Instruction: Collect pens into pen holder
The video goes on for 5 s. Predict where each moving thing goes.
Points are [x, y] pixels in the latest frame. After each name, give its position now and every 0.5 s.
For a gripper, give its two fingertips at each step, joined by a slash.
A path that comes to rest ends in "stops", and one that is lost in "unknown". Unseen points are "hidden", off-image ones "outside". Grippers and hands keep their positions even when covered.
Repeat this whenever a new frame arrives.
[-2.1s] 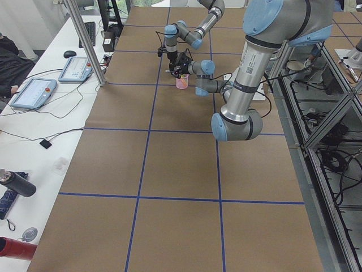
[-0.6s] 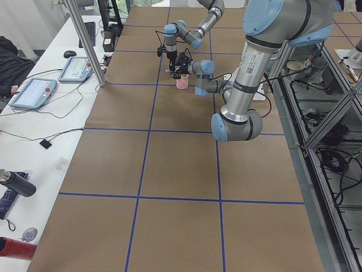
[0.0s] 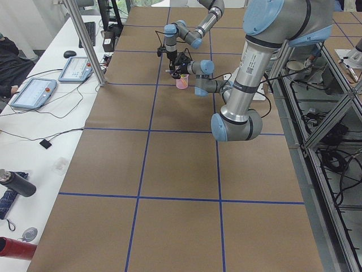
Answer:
purple pen: [173, 71] [170, 68] [168, 64] [166, 60] [165, 60] [165, 59] [169, 62] [174, 66] [175, 69] [176, 72] [178, 74]
robot's left gripper: [171, 73]/[176, 64] [170, 73]/[175, 64] [167, 74]/[172, 64] [156, 86]/[161, 75] [145, 101]/[150, 89] [144, 109]/[149, 97] [143, 113]/[148, 101] [143, 116]/[148, 104] [143, 118]/[148, 105] stops
robot's right gripper: [172, 74]/[173, 71] [172, 73]/[173, 72] [169, 69]/[169, 67] [164, 61]/[164, 60] [157, 55]/[157, 54] [160, 57]/[159, 57] [169, 65]/[168, 64] [171, 67]/[170, 66] [172, 70]/[171, 69] [174, 72]/[173, 71] [176, 73]/[175, 72]

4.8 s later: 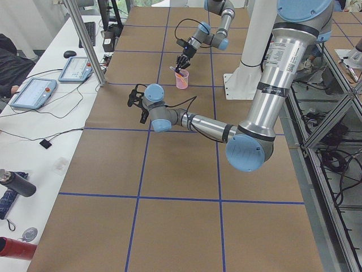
purple pen: [177, 73] [179, 76] [181, 79] stops
robot's left gripper: [143, 120]/[148, 106] [143, 120]/[148, 106] [142, 120]/[147, 106] [137, 120]/[142, 105] [127, 126]/[134, 111] [120, 144]/[130, 130] [119, 158]/[130, 142] [129, 188]/[139, 169] [136, 207]/[146, 187] [143, 194]/[151, 174] [148, 191]/[155, 171]
robot's right gripper: [175, 73]/[174, 72] [177, 74]/[175, 72] [181, 71]/[175, 67] [175, 59]/[169, 55] [165, 38]/[162, 34] [168, 24]/[165, 18] [177, 15]/[175, 9] [180, 11]/[181, 5] [181, 9]/[182, 5] [182, 7]/[183, 4] [181, 4]/[182, 0]

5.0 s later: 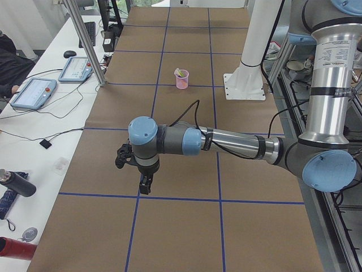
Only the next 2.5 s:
robot's left gripper: [148, 191]/[155, 171] [148, 191]/[155, 171] [148, 192]/[155, 172] [154, 196]/[160, 176] stops

